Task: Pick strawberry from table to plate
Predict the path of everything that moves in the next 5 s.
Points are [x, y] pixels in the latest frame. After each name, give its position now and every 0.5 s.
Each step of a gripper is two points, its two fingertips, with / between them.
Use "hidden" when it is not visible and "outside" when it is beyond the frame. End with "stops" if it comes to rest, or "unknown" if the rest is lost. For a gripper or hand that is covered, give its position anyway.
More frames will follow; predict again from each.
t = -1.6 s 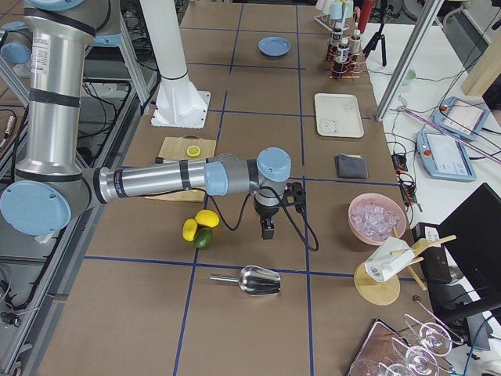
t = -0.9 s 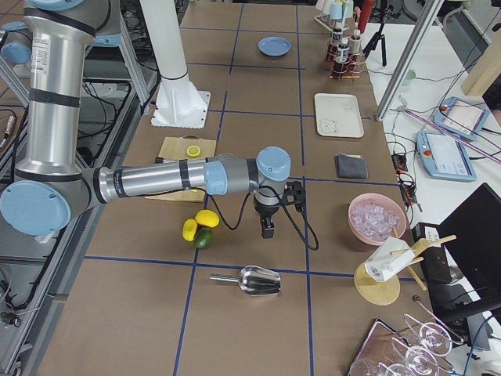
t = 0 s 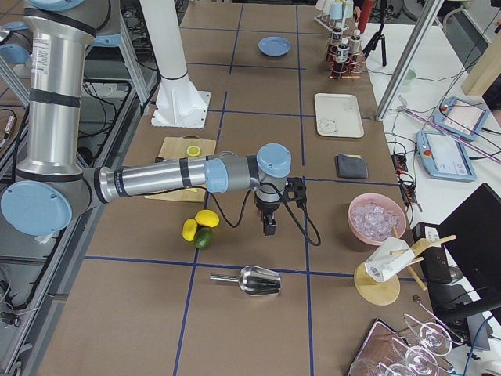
blue plate: [274, 46] [274, 46] [274, 46] [274, 46] [274, 47] [273, 48] [273, 48] [278, 52] [272, 77] [266, 97] [262, 109]
robot's left gripper: outside outside/[272, 1] [276, 11]/[272, 17] [278, 26]/[275, 32] [277, 34]/[272, 40] [276, 37]/[272, 42] [275, 41]/[274, 42] [278, 43]/[278, 43] [274, 64]/[274, 64] [262, 94]/[262, 94] [261, 99]/[261, 100]
robot's right gripper: [263, 207]/[267, 231] [262, 206]/[267, 231] [262, 204]/[266, 229] [262, 199]/[266, 224] stops

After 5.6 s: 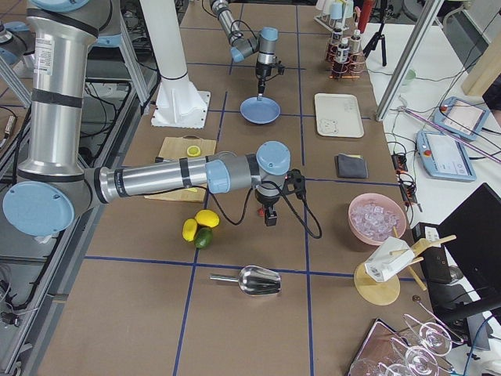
red strawberry: [261, 212] [261, 212] [261, 212] [261, 212] [261, 212] [261, 212] [262, 211] [263, 194] [262, 162] [258, 120] [257, 105]
robot's left gripper: [259, 101]/[259, 101] [259, 101]/[259, 101] [263, 95]/[263, 98] [265, 89]/[266, 92] [265, 88]/[266, 91] [265, 88]/[266, 91] [265, 88]/[266, 91] [265, 88]/[266, 91] [269, 82]/[269, 85] [282, 66]/[281, 69] [290, 52]/[288, 56]
robot's right gripper: [262, 197]/[268, 221] [262, 197]/[267, 221] [261, 193]/[266, 216] [262, 195]/[265, 216] [265, 196]/[266, 216] [262, 201]/[263, 218] [262, 207]/[262, 218] [262, 197]/[263, 203] [263, 154]/[263, 160] [257, 110]/[256, 116] [259, 100]/[257, 105]

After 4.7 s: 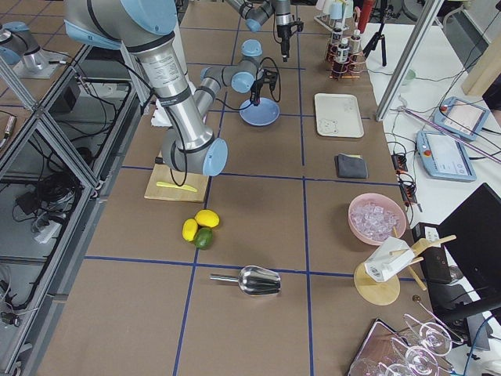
robot's left gripper: [287, 58]/[285, 61] [291, 50]/[288, 55] [290, 50]/[288, 55] [290, 50]/[287, 55] [290, 50]/[287, 55] [290, 51]/[287, 55] [288, 48]/[284, 53] [289, 27]/[284, 33] outside/[287, 2] outside outside
robot's right gripper: [257, 101]/[256, 106] [260, 103]/[258, 108] [260, 108]/[259, 112] [261, 111]/[259, 115] [260, 111]/[258, 116] [261, 106]/[257, 117] [265, 102]/[260, 116] [274, 132]/[272, 150] [282, 177]/[285, 199] [278, 200]/[283, 224] [270, 215]/[275, 239]

